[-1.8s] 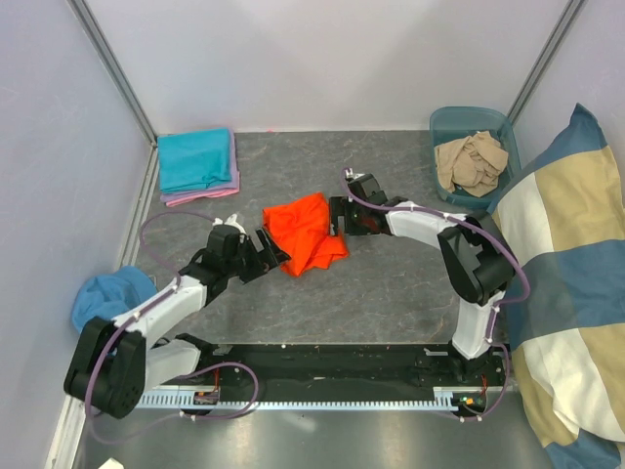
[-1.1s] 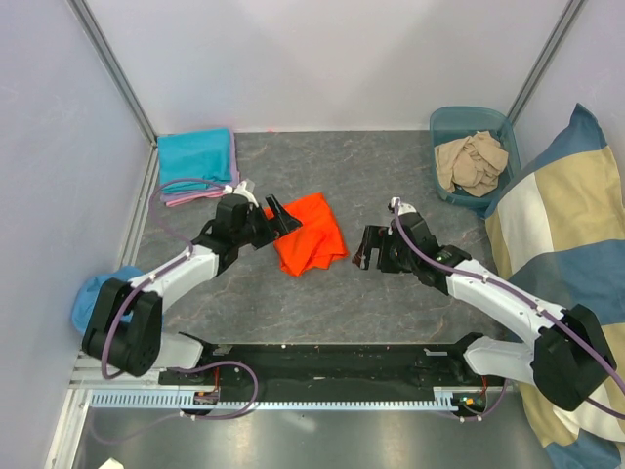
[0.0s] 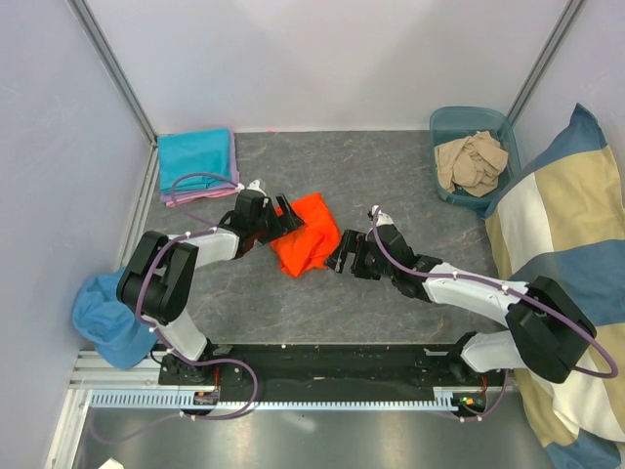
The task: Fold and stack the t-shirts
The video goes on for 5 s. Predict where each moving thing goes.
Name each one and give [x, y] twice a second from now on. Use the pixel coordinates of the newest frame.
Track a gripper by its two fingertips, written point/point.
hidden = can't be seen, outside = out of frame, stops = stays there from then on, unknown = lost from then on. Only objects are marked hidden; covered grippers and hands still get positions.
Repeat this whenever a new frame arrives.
robot's left gripper: [281, 233]/[303, 222] [280, 233]/[302, 223] [280, 234]/[302, 224] [280, 235]/[301, 224] [280, 235]/[301, 225] [279, 235]/[301, 225] [279, 235]/[301, 225] [279, 235]/[301, 225] [279, 235]/[300, 224] [271, 227]/[293, 217] [296, 253]/[316, 244]
robot's right gripper: [325, 262]/[350, 267] [319, 258]/[336, 263] [321, 257]/[334, 261] [317, 245]/[331, 248] [325, 250]/[329, 251] [330, 249]/[330, 249] [337, 240]/[337, 240] [345, 247]/[345, 247] [346, 266]/[364, 270] [353, 248]/[380, 253] [350, 247]/[378, 251]

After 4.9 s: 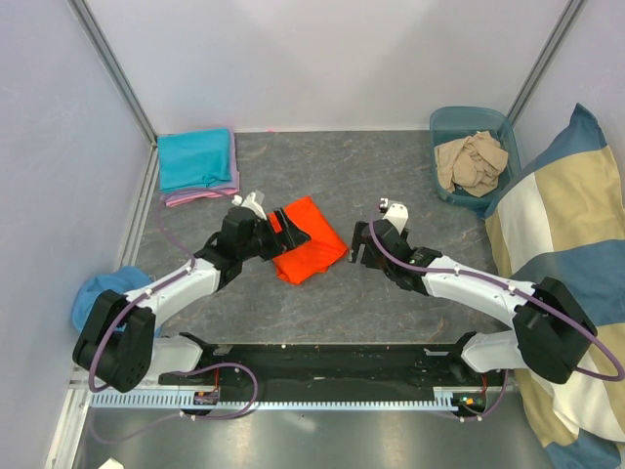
robot's left gripper: [288, 246]/[309, 236] [299, 274]/[319, 267] [291, 281]/[310, 275] [274, 276]/[297, 270] [271, 264]/[295, 255] [252, 234]/[273, 220] [256, 228]/[276, 214] [265, 226]/[283, 213] [281, 233]/[295, 219] [272, 227]/[285, 212] [251, 222]/[264, 205]
robot's right gripper: [351, 249]/[379, 253] [351, 246]/[380, 250] [349, 238]/[378, 241] [330, 221]/[359, 220] [316, 233]/[342, 229] [312, 265]/[334, 257] [303, 272]/[324, 265] stops

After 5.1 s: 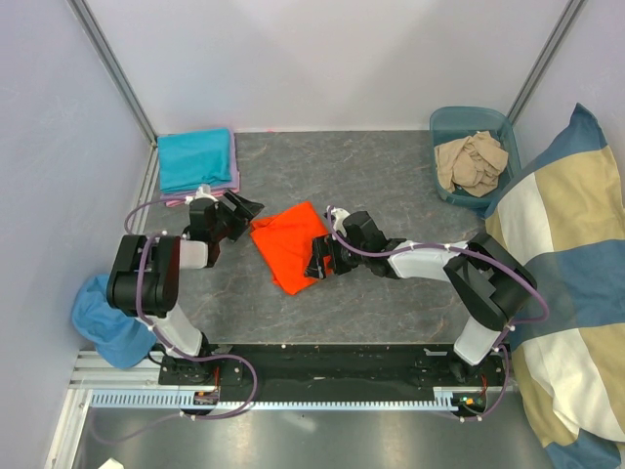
orange t-shirt: [294, 247] [294, 247] [296, 248] [301, 247] [307, 243] [307, 243] [309, 244] [313, 245] [312, 245] [301, 196] [272, 150]
robot's left gripper: [250, 222]/[262, 205] [238, 214]/[254, 197] [242, 264]/[260, 246] [250, 259]/[268, 243] [257, 258]/[276, 242] [272, 253]/[292, 240] [284, 247]/[301, 235] [298, 248]/[303, 244] [303, 248]/[303, 248] [295, 180]/[295, 180] [283, 149]/[283, 149]
robot's right gripper: [306, 274]/[328, 266] [306, 274]/[327, 266] [287, 255]/[310, 244] [313, 229]/[341, 219] [329, 229]/[357, 220] [327, 231]/[355, 222] [327, 231]/[355, 222] [328, 231]/[356, 223] [329, 225]/[358, 217] [342, 213]/[375, 207] [350, 246]/[381, 242]

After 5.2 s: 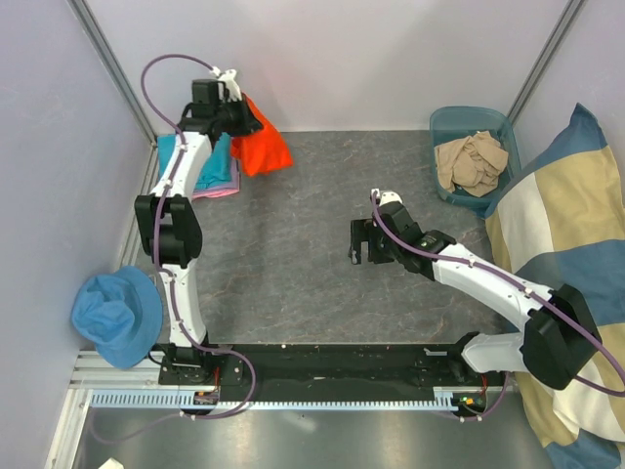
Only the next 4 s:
orange t-shirt: [259, 140] [239, 146] [219, 152] [205, 157] [201, 157] [198, 158] stops
robot's left gripper: [262, 127]/[262, 127] [210, 123]/[211, 123] [202, 145]/[203, 145] [181, 158]/[207, 153] [166, 144]/[195, 139] [176, 157]/[207, 149] [240, 222]/[269, 221] [237, 233]/[265, 230] [234, 243]/[262, 238]
robot's right gripper: [350, 253]/[381, 250] [347, 259]/[377, 256] [344, 258]/[374, 255] [344, 258]/[374, 255] [344, 256]/[374, 252] [347, 253]/[376, 249] [355, 251]/[386, 248] [378, 263]/[410, 265] [395, 266]/[428, 273]

